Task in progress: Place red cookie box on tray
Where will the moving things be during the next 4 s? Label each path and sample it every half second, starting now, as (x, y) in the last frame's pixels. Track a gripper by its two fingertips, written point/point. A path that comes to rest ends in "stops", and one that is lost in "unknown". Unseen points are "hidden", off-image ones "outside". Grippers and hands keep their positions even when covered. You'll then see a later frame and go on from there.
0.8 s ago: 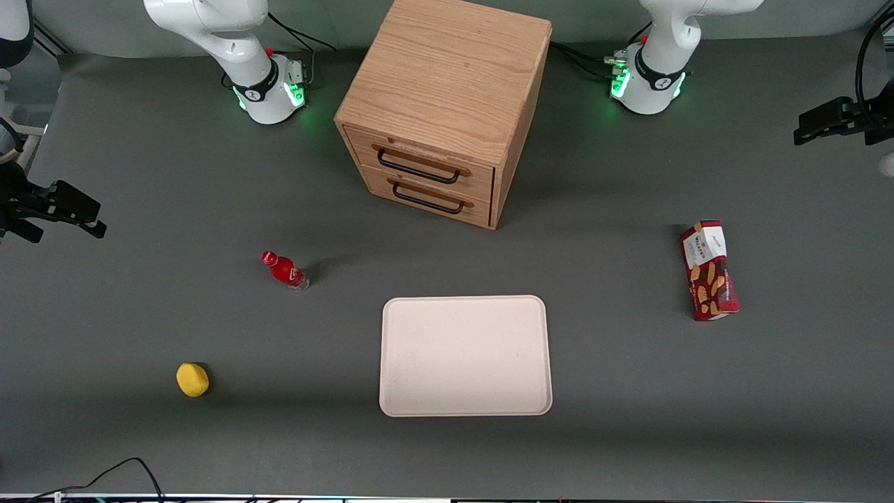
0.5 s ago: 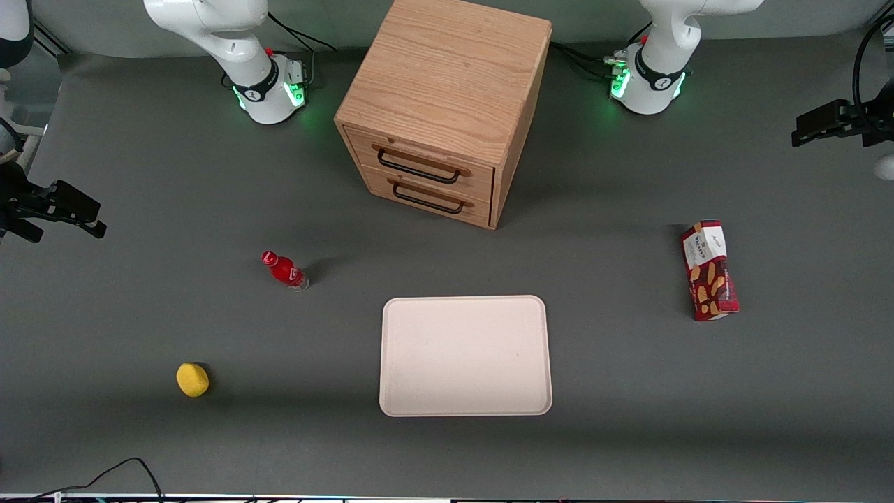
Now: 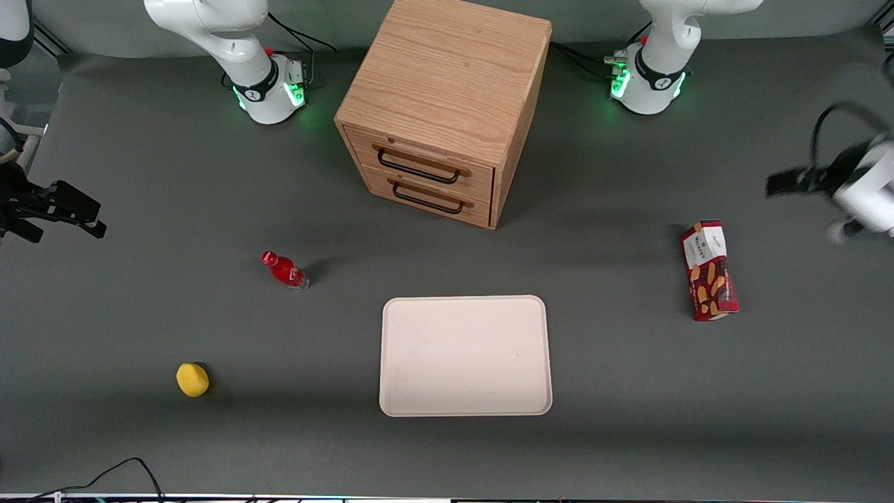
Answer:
red cookie box: (710, 271) (710, 271) (710, 271) (732, 270) (747, 253) (666, 265) (575, 305) (551, 329) (531, 349)
right gripper: (767, 193)/(770, 179) (710, 241)/(720, 234) (695, 265)/(718, 260) (715, 264)/(743, 259) (728, 243)/(759, 237) (647, 254)/(679, 247) (558, 297)/(585, 290) (538, 319)/(563, 316) (520, 340)/(543, 340)

